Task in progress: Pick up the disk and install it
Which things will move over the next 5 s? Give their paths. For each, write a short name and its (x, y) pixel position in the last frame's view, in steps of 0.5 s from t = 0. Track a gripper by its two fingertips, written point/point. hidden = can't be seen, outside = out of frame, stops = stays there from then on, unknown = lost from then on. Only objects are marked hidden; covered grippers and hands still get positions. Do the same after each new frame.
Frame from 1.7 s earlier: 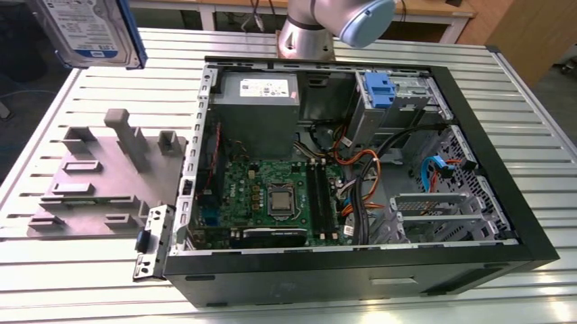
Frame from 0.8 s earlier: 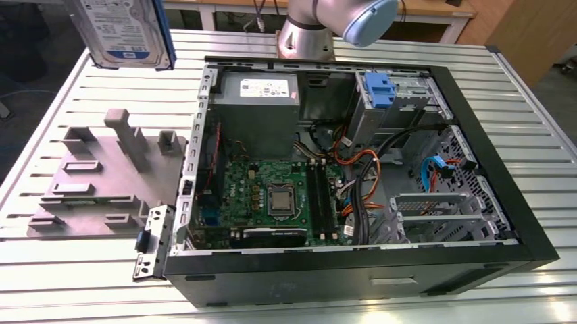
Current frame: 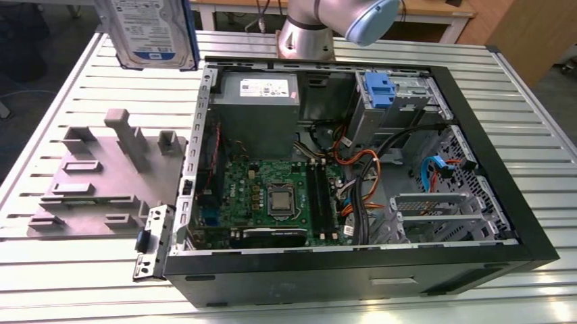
hard disk in blue caddy: (148, 19) (165, 19) (182, 19) (199, 20) (216, 20) (232, 20) (248, 20) (265, 20) (282, 20) (295, 21) (303, 21)

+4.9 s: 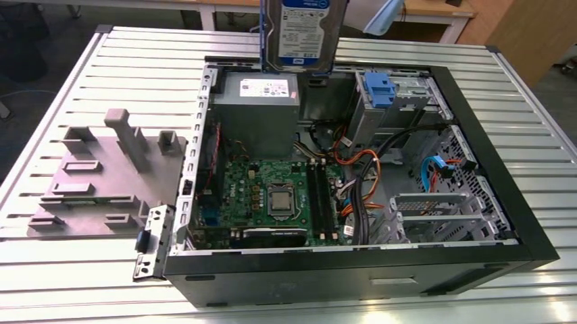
hard disk in blue caddy: (303, 21) (305, 21) (307, 21) (307, 23) (308, 26) (308, 30) (310, 35) (311, 42) (313, 50) (315, 59) (317, 68)
black robot gripper: outside outside outside outside outside (316, 3)/(314, 0) (317, 8)/(315, 1) (319, 15)/(317, 4) (320, 25)/(319, 12) (322, 34)/(320, 21) (324, 45)/(323, 31)

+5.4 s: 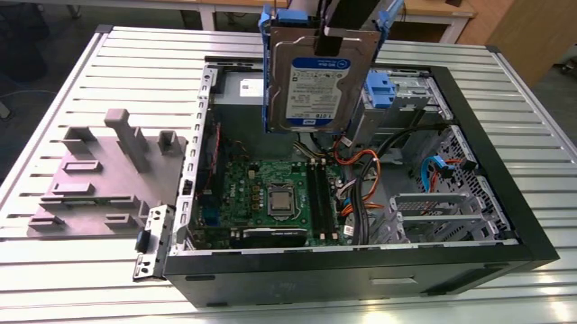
hard disk in blue caddy: (318, 76) (320, 83) (321, 90) (323, 98) (324, 105) (326, 112) (327, 119) (329, 126) (334, 131) (349, 132) (367, 134)
black robot gripper: (326, 54)/(325, 40) (328, 61)/(326, 46) (330, 70)/(327, 54) (332, 79)/(329, 63) (333, 87)/(331, 70) (335, 95)/(332, 78) (337, 104)/(334, 86) (339, 112)/(336, 93) (344, 117)/(342, 98) (362, 120)/(358, 101) (382, 122)/(377, 103)

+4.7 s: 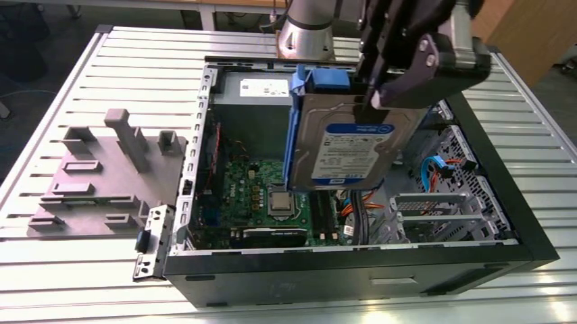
hard disk in blue caddy: (355, 133) (374, 135) (394, 137) (415, 138) (436, 140) (457, 142) (472, 144) (482, 145) (493, 146) (501, 148) (498, 153)
black robot gripper: (369, 121)/(364, 102) (390, 123)/(385, 104) (413, 125)/(407, 106) (438, 128)/(431, 109) (462, 130)/(455, 111) (486, 132)/(478, 113) (503, 133)/(494, 114) (516, 134)/(506, 116) (528, 136)/(518, 117) (538, 138)/(527, 119) (534, 143)/(524, 124)

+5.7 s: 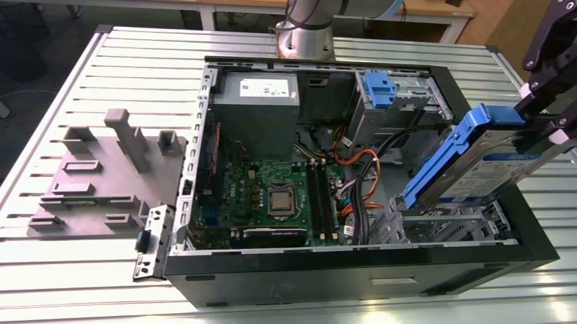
black robot gripper: (529, 150)/(519, 131) (528, 152)/(518, 133) (527, 153)/(518, 135) (527, 155)/(517, 136) (526, 157)/(516, 138) (524, 157)/(514, 138) (523, 157)/(513, 138) (521, 158)/(511, 139) (519, 158)/(509, 140) stops

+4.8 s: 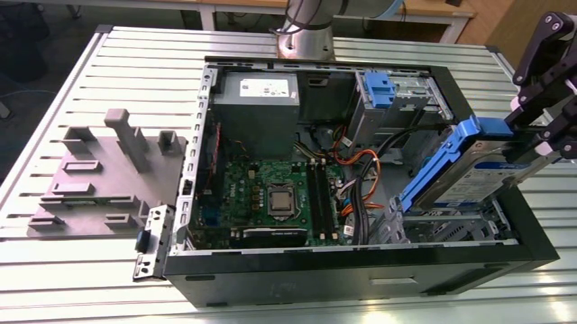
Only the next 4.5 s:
hard disk in blue caddy: (486, 167) (485, 167) (484, 167) (482, 169) (480, 171) (476, 174) (473, 178) (469, 183) (465, 187) (461, 191)
black robot gripper: (517, 159)/(507, 140) (516, 160)/(506, 141) (514, 161)/(504, 142) (511, 163)/(501, 144) (507, 166)/(498, 148) (502, 170)/(493, 152) (497, 175)/(488, 157) (491, 180)/(483, 163) (486, 184)/(478, 167) (481, 188)/(472, 172)

